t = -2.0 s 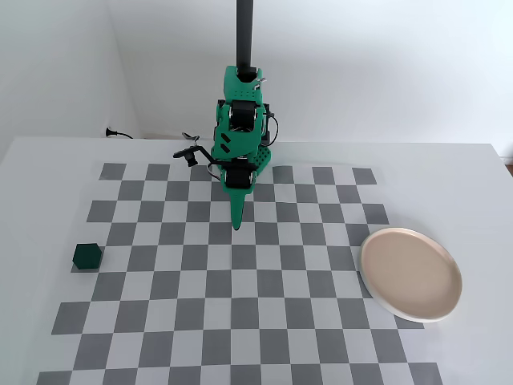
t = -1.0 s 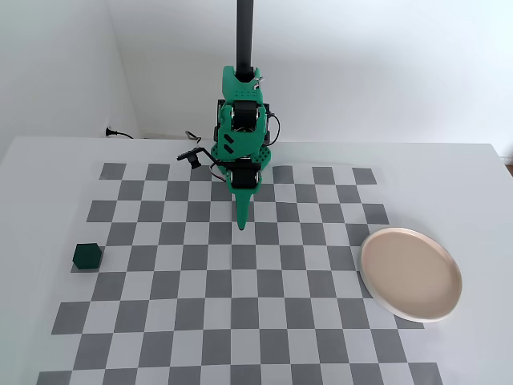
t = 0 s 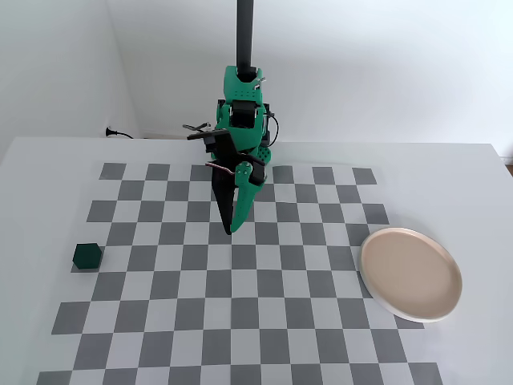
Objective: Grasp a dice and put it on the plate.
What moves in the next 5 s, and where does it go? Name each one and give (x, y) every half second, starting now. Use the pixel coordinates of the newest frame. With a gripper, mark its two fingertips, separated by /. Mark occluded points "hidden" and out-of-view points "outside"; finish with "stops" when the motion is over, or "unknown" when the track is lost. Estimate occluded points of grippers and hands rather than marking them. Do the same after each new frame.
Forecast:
gripper: (230, 235)/(230, 235) (240, 236)/(244, 236) (240, 241)/(270, 241) (221, 255)/(261, 259) (153, 263)/(193, 277) (96, 260)/(125, 281) (50, 248)/(70, 276) (26, 242)/(38, 274) (44, 247)/(57, 278) (65, 254)/(81, 283) (73, 257)/(91, 284)

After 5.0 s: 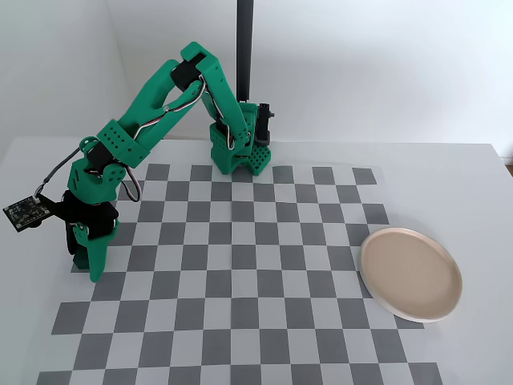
dark green cube dice: (87, 256) (88, 256) (89, 257) (90, 257) (92, 258) (96, 262) (105, 277) (115, 292) (171, 285) (258, 265) (328, 232)
gripper: (73, 257)/(91, 284) (78, 255)/(97, 280) (79, 256)/(96, 276) (80, 258)/(100, 280) (86, 258)/(109, 278) (89, 261)/(103, 272) (88, 265)/(99, 275) (97, 289)/(109, 299) (155, 311)/(174, 317) (247, 291)/(267, 290) (319, 249)/(336, 243)

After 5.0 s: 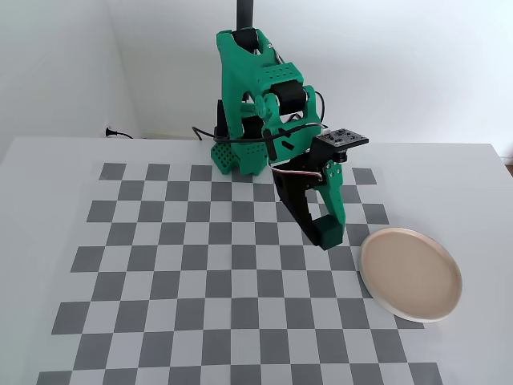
dark green cube dice: (328, 232) (362, 217) (387, 229) (425, 241) (433, 264) (400, 268) (394, 269) stops
gripper: (319, 249)/(336, 243) (358, 232)/(372, 224) (382, 243)/(394, 234) (419, 253)/(429, 243) (428, 275)/(438, 264) (421, 275)/(440, 257) (429, 267)/(452, 247) (418, 239)/(435, 229) (369, 228)/(369, 228) (315, 232)/(315, 232) (285, 232)/(285, 232)

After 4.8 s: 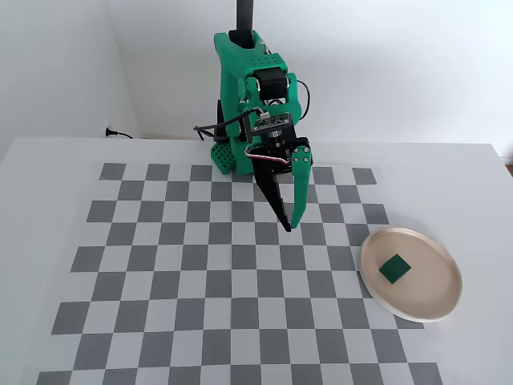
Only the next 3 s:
gripper: (293, 232)/(293, 232) (276, 235)/(276, 235) (262, 239)/(262, 239) (260, 236)/(260, 236) (263, 229)/(263, 229) (252, 232)/(252, 232) (242, 231)/(242, 231)

